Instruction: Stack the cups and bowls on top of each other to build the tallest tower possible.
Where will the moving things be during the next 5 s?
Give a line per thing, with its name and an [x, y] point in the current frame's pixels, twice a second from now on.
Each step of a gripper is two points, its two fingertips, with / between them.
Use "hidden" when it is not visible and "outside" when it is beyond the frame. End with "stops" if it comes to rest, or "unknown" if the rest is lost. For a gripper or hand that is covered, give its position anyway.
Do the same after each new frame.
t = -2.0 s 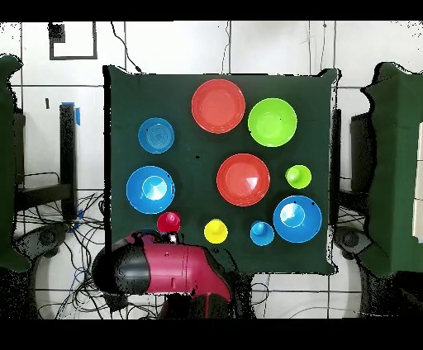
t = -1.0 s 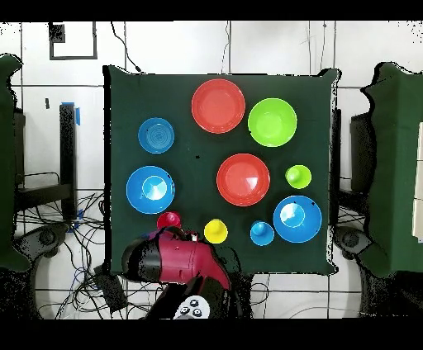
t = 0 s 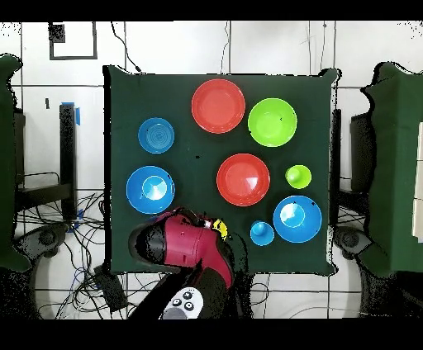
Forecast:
gripper: [202, 212]/[214, 216] [210, 207]/[222, 213] [203, 195]/[215, 200] [192, 193]/[205, 199] [187, 197]/[199, 202] [185, 201]/[198, 206] [195, 196]/[207, 201] [210, 179]/[222, 185] [215, 164]/[227, 172] [212, 148]/[223, 156] [208, 144]/[219, 151]

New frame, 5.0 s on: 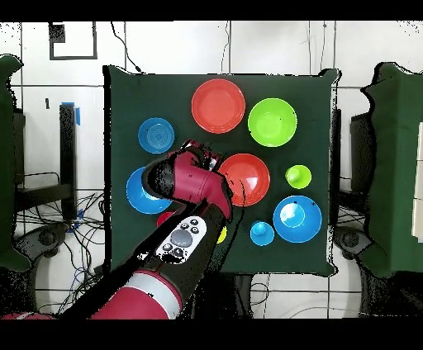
gripper: [208, 144]/[219, 151] [211, 152]/[222, 158] [211, 147]/[221, 154] [235, 116]/[244, 126] [261, 131]/[265, 143] [232, 140]/[237, 150] [217, 131]/[223, 142] [213, 127]/[219, 138] [209, 129]/[214, 140] [203, 138]/[209, 148] [201, 143]/[206, 153]

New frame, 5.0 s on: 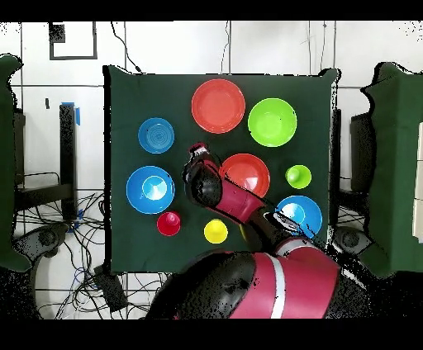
gripper: [201, 143]/[206, 153] [209, 137]/[215, 147] [229, 131]/[235, 142] [241, 125]/[245, 137] [239, 120]/[244, 132] [236, 117]/[241, 128] [240, 112]/[244, 124] [235, 115]/[239, 126] [226, 114]/[231, 125] [217, 113]/[222, 124] [215, 116]/[220, 126]

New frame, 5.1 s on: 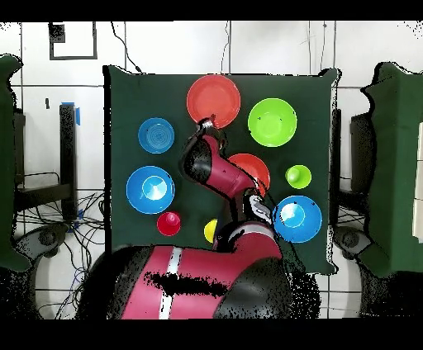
red bowl: [213, 101] [213, 101] [213, 101] [213, 101] [213, 101] [213, 101] [213, 101] [213, 100] [212, 101] [215, 104] [223, 110]
gripper: [215, 117]/[220, 127] [216, 119]/[222, 129] [224, 119]/[230, 130] [230, 119]/[236, 130] [228, 119]/[233, 130] [222, 118]/[226, 129] [217, 120]/[219, 124] [217, 122]/[217, 122] [219, 122]/[219, 122] [218, 124]/[218, 124] [228, 132]/[228, 132]

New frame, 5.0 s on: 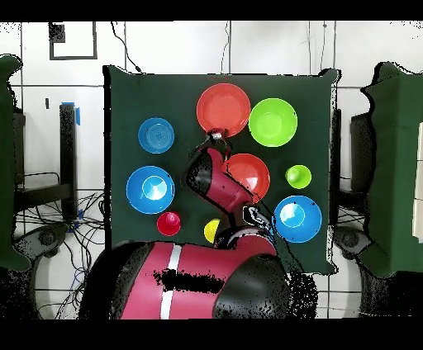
red bowl: [223, 110] [235, 118] [237, 123] [237, 125] [237, 125] [236, 126] [234, 126] [228, 127] [224, 127] stops
green bowl: [273, 122] [285, 127] stops
gripper: [228, 132]/[228, 132] [239, 139]/[239, 139] [239, 144]/[239, 144] [238, 146]/[238, 146] [238, 146]/[238, 146] [237, 146]/[237, 146] [234, 148]/[234, 148] [229, 148]/[229, 148] [222, 148]/[222, 148] stops

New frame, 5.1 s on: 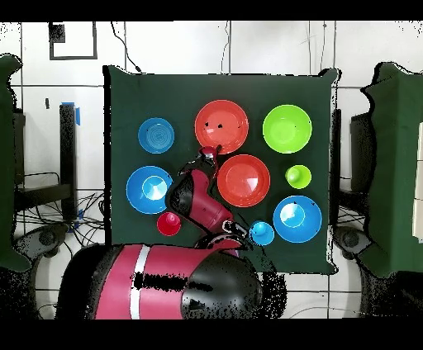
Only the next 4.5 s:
red bowl: [221, 127] [219, 127] [215, 128] [216, 128] [219, 127] [219, 117] [223, 110] [225, 104] [227, 99] [227, 98]
gripper: [221, 148]/[221, 148] [221, 147]/[221, 147] [221, 150]/[221, 150] [221, 152]/[221, 152] [222, 147]/[222, 147] [226, 137]/[226, 137] [231, 131]/[231, 131] [234, 124]/[234, 124] [238, 117]/[239, 119] [240, 110]/[243, 120]

